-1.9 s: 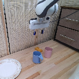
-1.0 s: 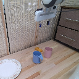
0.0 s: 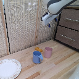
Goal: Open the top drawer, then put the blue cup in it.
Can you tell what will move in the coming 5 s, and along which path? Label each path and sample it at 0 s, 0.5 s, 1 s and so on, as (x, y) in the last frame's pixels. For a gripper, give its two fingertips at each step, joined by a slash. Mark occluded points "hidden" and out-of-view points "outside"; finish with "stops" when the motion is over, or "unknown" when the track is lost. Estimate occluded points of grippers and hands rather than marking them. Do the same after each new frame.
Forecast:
brown fabric drawer with metal handle: (70, 19) (70, 19) (70, 19) (70, 19) (70, 19) (70, 19) (70, 19) (70, 19) (70, 19) (69, 20) (67, 21)
gripper: (55, 22)/(50, 26) (58, 20)/(53, 25) (62, 18)/(57, 25) (68, 18)/(64, 25) (74, 17)/(71, 24) (76, 18)/(74, 25) (73, 18)/(71, 25) (73, 19)/(71, 23) (72, 19)/(72, 20) (68, 21)/(68, 22) (64, 22)/(64, 23)

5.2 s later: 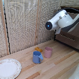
gripper: (63, 23)/(62, 24) (62, 24)/(62, 25) (61, 23)/(60, 27) (62, 23)/(59, 30) (60, 27)/(57, 33) (56, 31)/(51, 37) (54, 37)/(50, 42) (53, 42)/(48, 46) (51, 44)/(45, 47) (49, 45)/(42, 46) (46, 48)/(39, 49)

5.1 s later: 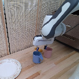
blue cup: (37, 57) (37, 57) (37, 57) (37, 57) (38, 57) (39, 52) (36, 41) (34, 30) (37, 19) (46, 9) (51, 3)
gripper: (45, 48)/(39, 49) (44, 50)/(38, 51) (45, 55)/(38, 56) (45, 56)/(38, 57) (43, 56)/(41, 57) (43, 50)/(43, 50) (40, 39)/(40, 39) (36, 29)/(36, 29) (41, 18)/(41, 18) (50, 7)/(50, 7) outside

